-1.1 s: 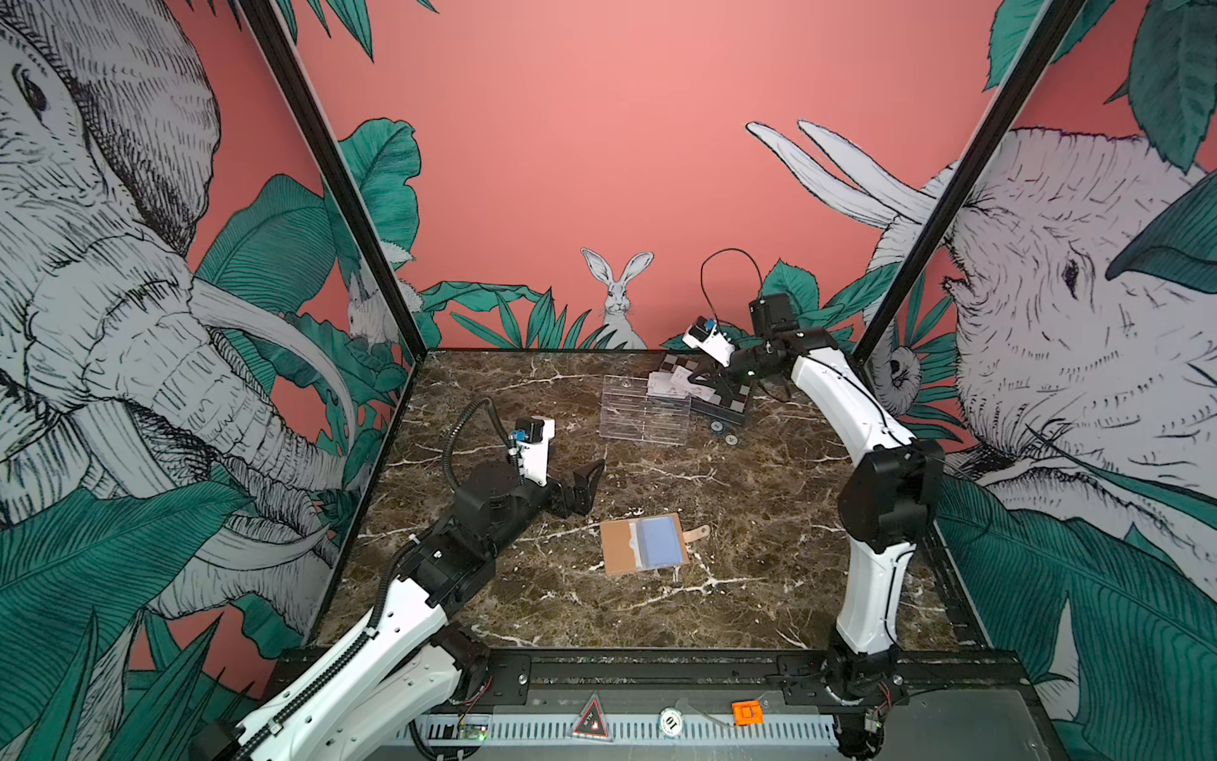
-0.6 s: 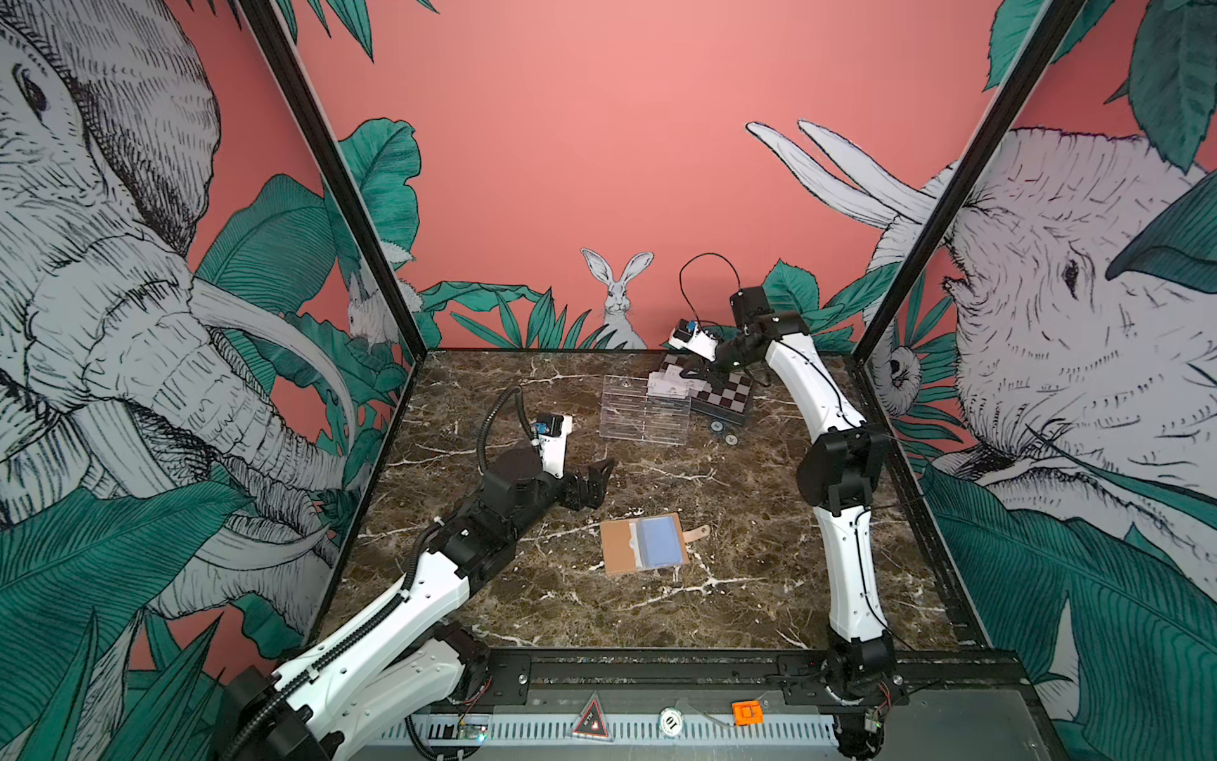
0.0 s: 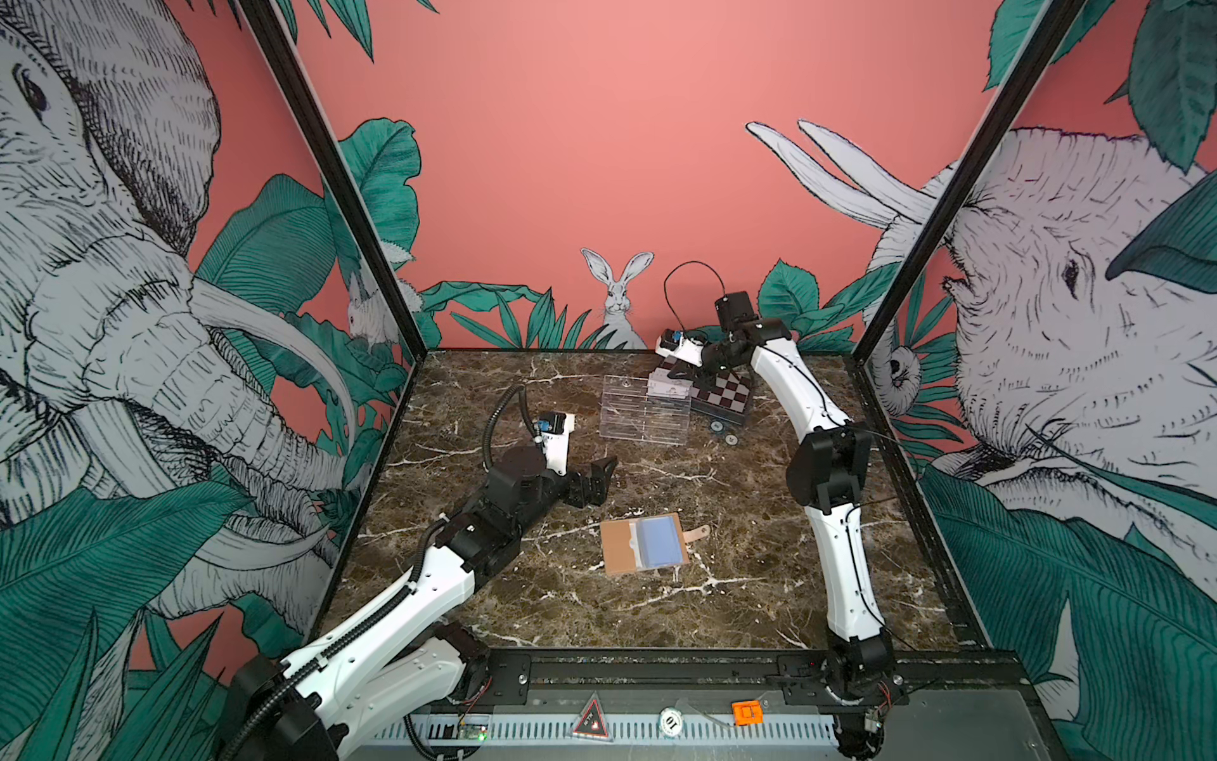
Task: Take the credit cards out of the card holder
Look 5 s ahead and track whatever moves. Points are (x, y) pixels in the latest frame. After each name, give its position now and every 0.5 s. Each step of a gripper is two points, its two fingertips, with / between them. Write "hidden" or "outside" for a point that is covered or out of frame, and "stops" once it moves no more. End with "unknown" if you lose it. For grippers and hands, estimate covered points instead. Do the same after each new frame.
robot's right gripper: (670, 376)/(670, 374) (667, 381)/(667, 380) (663, 380)/(663, 378) (664, 380)/(664, 379) (663, 385)/(664, 377) (659, 366)/(668, 346) (695, 358)/(727, 350) (695, 373)/(729, 372) stops

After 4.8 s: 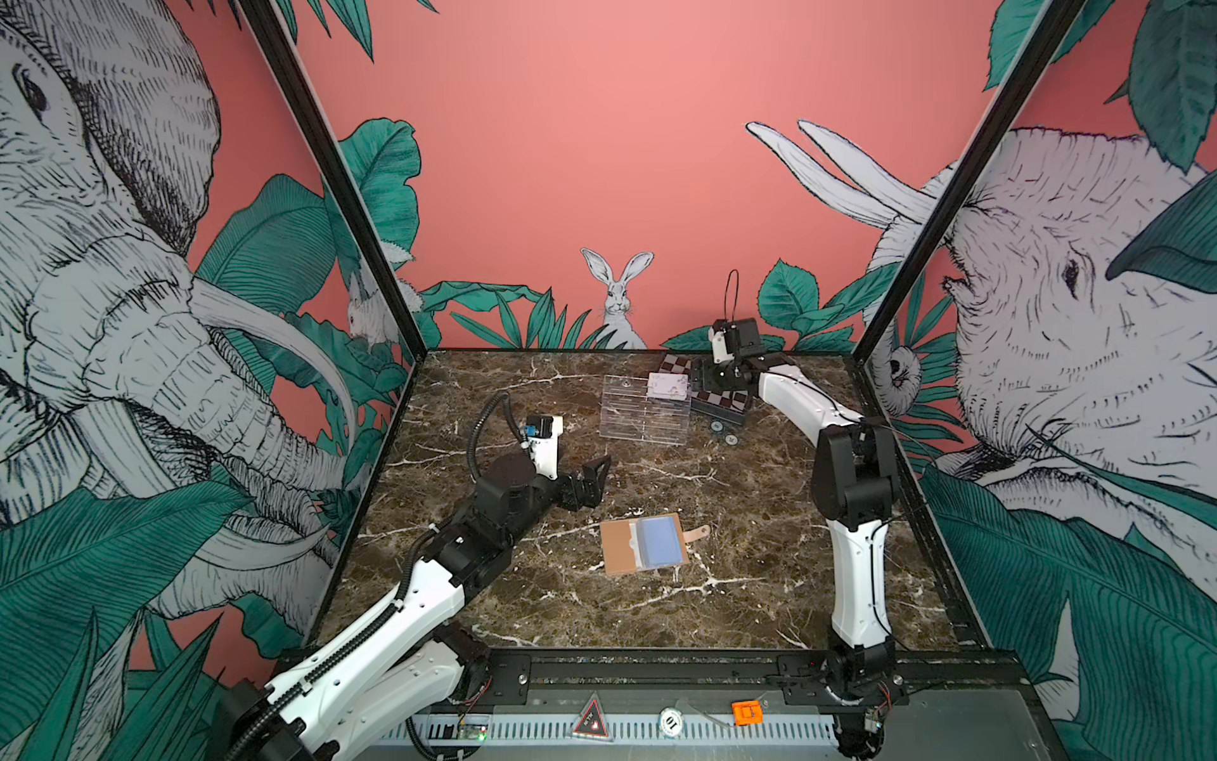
robot's left gripper: (564, 449)/(608, 458) (562, 450)/(606, 459) (553, 451)/(598, 460) (526, 457)/(576, 460) (463, 459)/(516, 451) (440, 481)/(490, 473) (451, 462)/(499, 458) (466, 456)/(512, 457) (476, 446)/(520, 451) stops
robot's right gripper: (688, 376)/(720, 375) (699, 379)/(733, 380) (729, 376)/(769, 374) (769, 424)/(815, 424) (796, 477)/(845, 484) (792, 464)/(838, 468) (785, 461)/(829, 463) (785, 458)/(830, 460) (785, 456)/(831, 459) (774, 455)/(817, 452) (776, 455)/(821, 453)

